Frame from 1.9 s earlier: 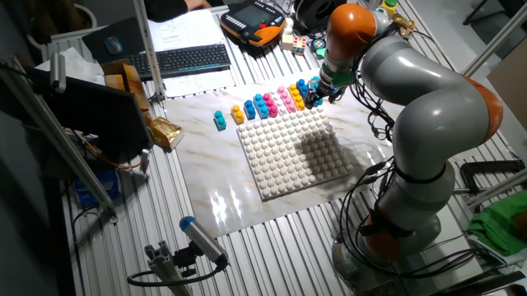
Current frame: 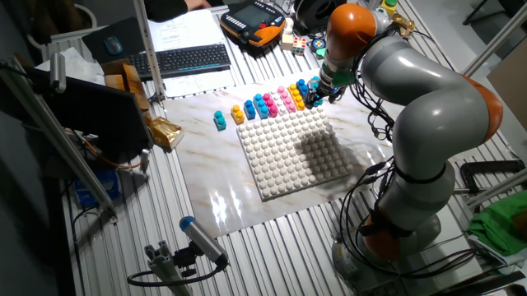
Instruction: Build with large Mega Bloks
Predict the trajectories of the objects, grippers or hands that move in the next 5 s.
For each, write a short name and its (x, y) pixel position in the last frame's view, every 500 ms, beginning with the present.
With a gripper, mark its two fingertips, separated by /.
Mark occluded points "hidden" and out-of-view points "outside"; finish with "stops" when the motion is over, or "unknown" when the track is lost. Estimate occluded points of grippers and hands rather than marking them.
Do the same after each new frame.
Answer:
robot gripper: (308, 105)/(332, 103) (308, 105)/(332, 103) (308, 105)/(332, 103) (311, 107)/(328, 104) (316, 108)/(324, 106) (318, 108)/(322, 107) (318, 108)/(322, 107) (318, 108)/(322, 107) (317, 108)/(321, 107) (317, 106)/(321, 105) (317, 101)/(321, 100)

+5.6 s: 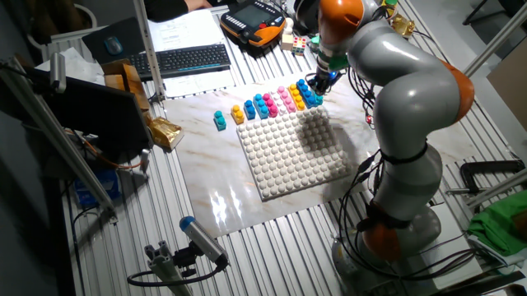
robot gripper: (317, 95)/(321, 95) (315, 89)/(320, 88) (315, 86)/(319, 86) (311, 84)/(323, 82) (310, 81)/(326, 79) (312, 80)/(328, 78) (310, 82)/(327, 81) (311, 86)/(327, 84) stops

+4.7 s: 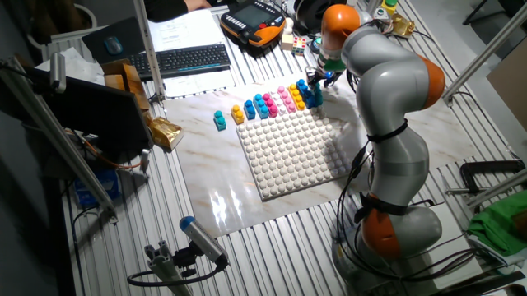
long teal block: (316, 92) (316, 92) (316, 92) (316, 92) (317, 92) (319, 91) (322, 89) (323, 95) (324, 101) stops
robot gripper: (311, 87)/(326, 86) (311, 89)/(325, 87) (310, 90)/(325, 88) (310, 92)/(322, 89) (311, 93)/(321, 90) (313, 92)/(323, 90) (316, 89)/(326, 86) (317, 95)/(327, 92) (319, 101)/(329, 99) stops

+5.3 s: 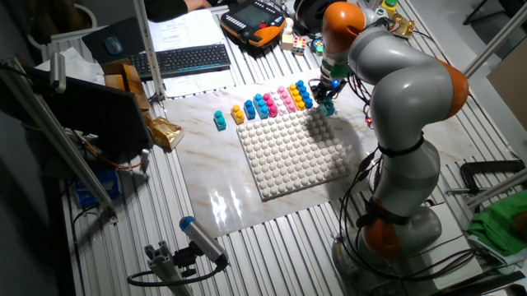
long teal block: (325, 101) (326, 114) (324, 120) (323, 123) stops
robot gripper: (319, 101)/(329, 99) (320, 114)/(330, 112) (319, 121)/(329, 118) (318, 124)/(328, 122) (318, 125)/(327, 123) (317, 126)/(327, 123) (315, 126)/(327, 123) (314, 126)/(328, 123) (312, 120)/(329, 116) (310, 110)/(330, 106) (306, 101)/(324, 97)

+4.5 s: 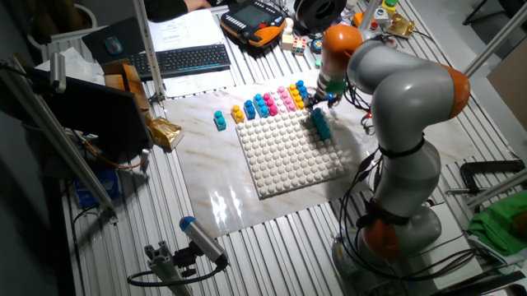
long blue block: (305, 94) (305, 94) (305, 94) (305, 94) (305, 94) (305, 94) (305, 94) (306, 93) (309, 92) (311, 96) (312, 103)
robot gripper: (310, 110)/(330, 106) (306, 101)/(324, 97) (302, 98)/(322, 94) (302, 96)/(320, 93) (301, 96)/(318, 92) (300, 95)/(315, 92) (300, 95)/(312, 92) (301, 94)/(311, 92) (304, 93)/(314, 91) (306, 96)/(316, 94) (307, 102)/(317, 100)

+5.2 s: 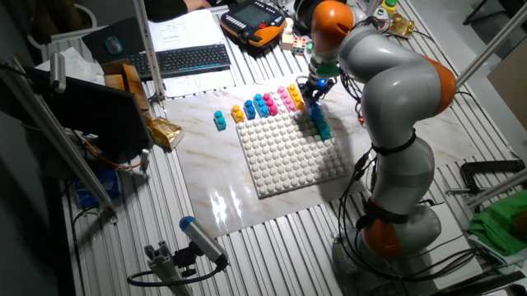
long blue block: (313, 105) (312, 112) (311, 119) (310, 122) (310, 122) (310, 122) (309, 125) (309, 127) stops
robot gripper: (308, 104)/(318, 103) (307, 111)/(317, 110) (306, 118)/(316, 116) (306, 121)/(315, 119) (306, 121)/(315, 119) (305, 121)/(315, 120) (305, 124)/(314, 122) (304, 127)/(314, 125) stops

